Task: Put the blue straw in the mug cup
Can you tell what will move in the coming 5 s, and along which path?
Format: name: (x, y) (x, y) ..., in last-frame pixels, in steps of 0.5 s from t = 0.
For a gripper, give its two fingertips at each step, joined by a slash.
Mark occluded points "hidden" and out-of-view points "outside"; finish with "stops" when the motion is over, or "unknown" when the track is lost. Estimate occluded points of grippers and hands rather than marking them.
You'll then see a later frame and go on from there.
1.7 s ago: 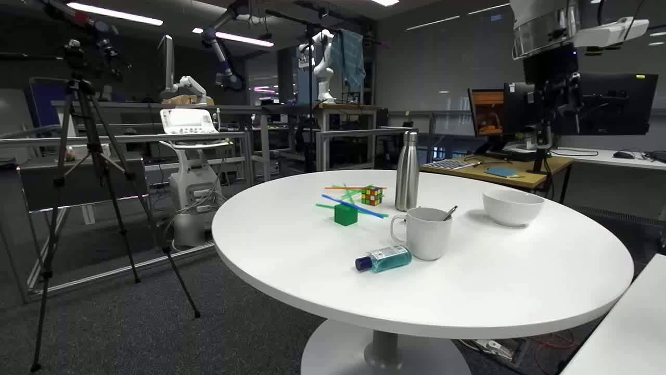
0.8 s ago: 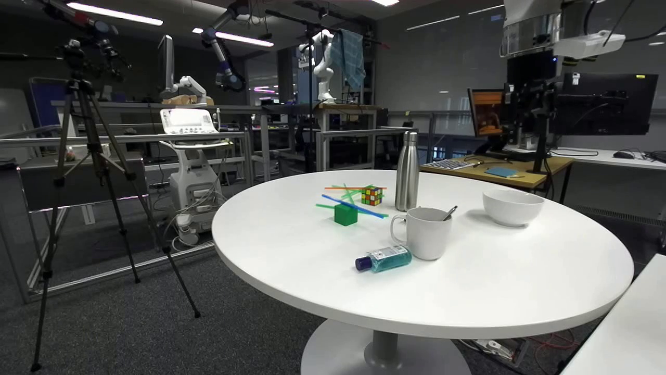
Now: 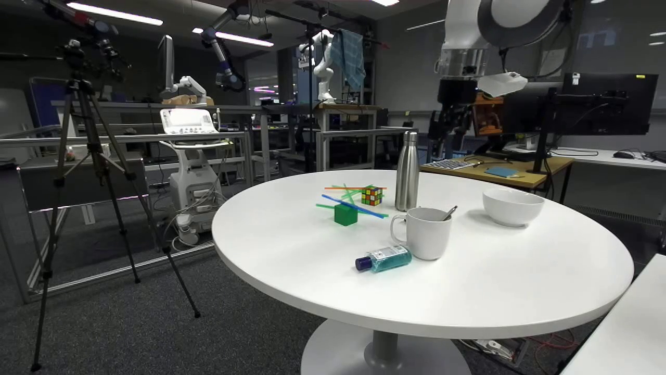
gripper: (455, 150)/(436, 159) (419, 158)/(402, 168) (398, 169)/(381, 179) (384, 176)/(367, 186) (377, 182)/(359, 193) (381, 189)/(364, 200) (383, 203)/(366, 216) (378, 205)/(360, 218) (380, 206)/(362, 219) (381, 211)/(364, 225) (378, 219)/(369, 227)

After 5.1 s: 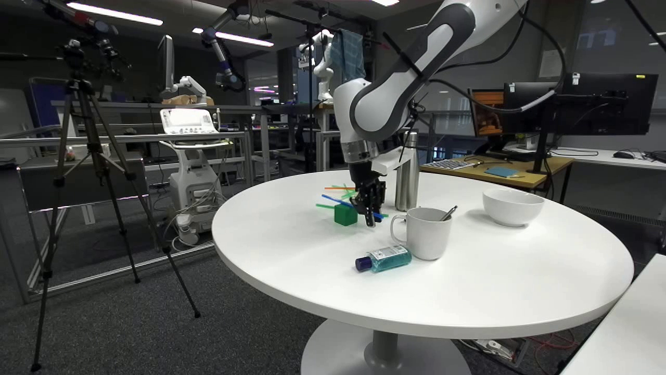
blue straw: (353, 205) (350, 206) (349, 200) (352, 176) (381, 160) (415, 151) (436, 145) (450, 143) (465, 139) (479, 136) (477, 147)
gripper: (378, 221)/(371, 227) (377, 225)/(376, 225) (374, 218)/(374, 218) (377, 193)/(376, 194) (411, 176)/(411, 176) (449, 163)/(448, 163) (474, 152)/(474, 152) (495, 147)/(495, 147) (520, 136)/(520, 136) (532, 129)/(531, 129) (530, 137)/(530, 137)

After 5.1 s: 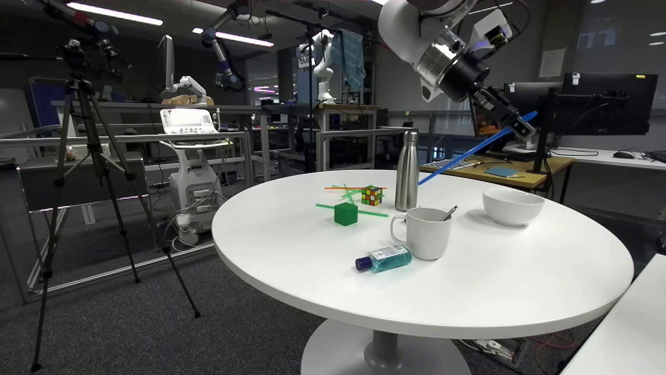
blue straw: (477, 149) (481, 152) (481, 153) (482, 153) (482, 153) (486, 156) (495, 159) (497, 163) (492, 168) (487, 173) (483, 177)
gripper: (530, 138)/(530, 138) (534, 137)/(534, 137) (535, 138)/(535, 138) (535, 138)/(535, 138) (535, 138)/(535, 138) (537, 139)/(537, 140) (552, 138)/(552, 138) (553, 140)/(553, 140) (548, 144)/(548, 144) (540, 149)/(540, 150) (534, 150)/(534, 150)

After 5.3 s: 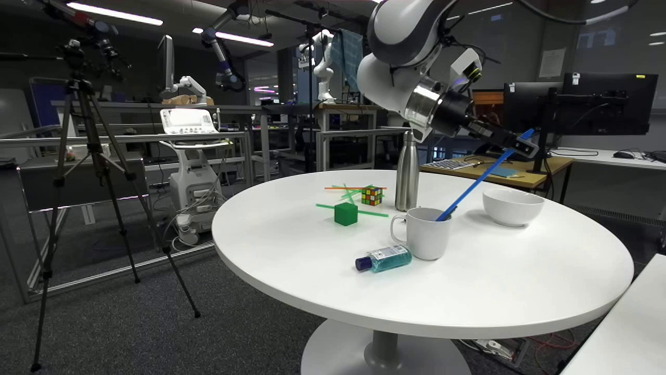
blue straw: (480, 179) (477, 187) (467, 188) (461, 190) (457, 194) (455, 198) (453, 202) stops
gripper: (535, 154)/(535, 154) (531, 163)/(531, 164) (521, 166)/(521, 166) (513, 168)/(513, 169) (506, 174)/(506, 174) (502, 180)/(502, 180) (500, 182)/(500, 183) (500, 185)/(500, 185) (501, 183)/(500, 187) (498, 177)/(495, 188) (494, 175)/(490, 186)

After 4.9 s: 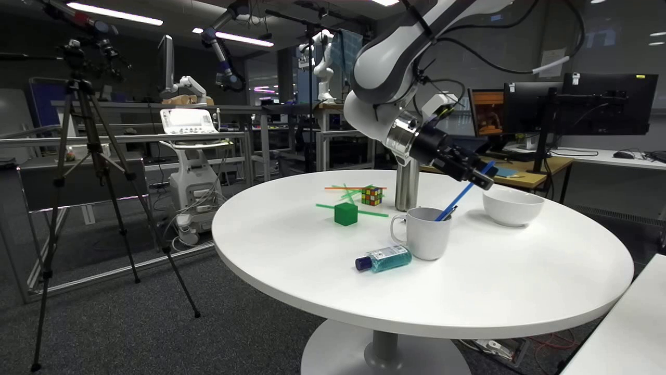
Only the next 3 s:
gripper: (495, 175)/(491, 187) (489, 171)/(485, 183) (481, 151)/(476, 160) (473, 121)/(468, 128) (467, 82)/(462, 84) (468, 54)/(467, 52) (476, 33)/(479, 29)

